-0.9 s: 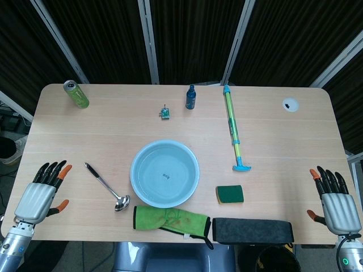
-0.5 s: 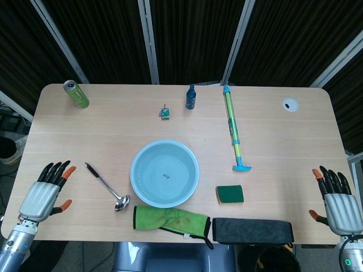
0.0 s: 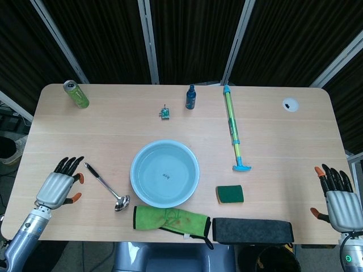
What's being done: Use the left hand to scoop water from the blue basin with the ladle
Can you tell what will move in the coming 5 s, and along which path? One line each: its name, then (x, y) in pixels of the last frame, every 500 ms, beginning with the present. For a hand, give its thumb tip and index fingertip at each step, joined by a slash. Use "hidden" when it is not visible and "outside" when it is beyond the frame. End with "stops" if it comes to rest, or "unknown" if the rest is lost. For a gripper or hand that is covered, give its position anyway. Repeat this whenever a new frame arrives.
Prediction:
steel ladle with black handle: (108, 188) (108, 188) (108, 188) (108, 188) (109, 188) (108, 188) (108, 193) (112, 205) (124, 214) (139, 206) (139, 191)
left robot hand: (81, 194)/(82, 182) (92, 189)/(95, 178) (98, 189)/(100, 180) (102, 188)/(104, 181) (104, 187)/(105, 182) (104, 187)/(105, 184) (105, 194)/(105, 191) (108, 205)/(109, 202) (120, 213)/(121, 210) (133, 205)/(135, 202) (132, 189)/(133, 187)
right robot hand: (311, 209)/(315, 167) (316, 205)/(323, 164) (317, 203)/(325, 162) (318, 202)/(326, 161) (320, 201)/(328, 160) (319, 201)/(328, 160) (318, 202)/(327, 161) (318, 204)/(326, 162) (320, 205)/(330, 163) (322, 204)/(332, 163) (322, 204)/(333, 162)

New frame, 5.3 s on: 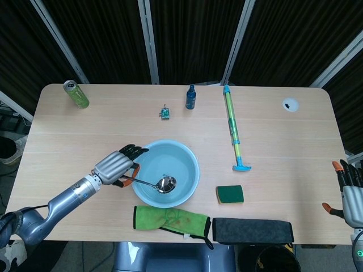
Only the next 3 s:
steel ladle with black handle: (140, 181) (149, 180) (152, 180) (145, 178) (137, 174) (128, 168) (125, 165)
left robot hand: (132, 180)/(133, 177) (141, 180)/(142, 177) (145, 180)/(146, 177) (139, 178)/(140, 175) (131, 175)/(132, 171) (123, 169)/(124, 166) (121, 167)/(122, 163)
right robot hand: (323, 203)/(333, 162) (323, 203)/(333, 162) (325, 203)/(336, 162) (326, 204)/(337, 162) stops

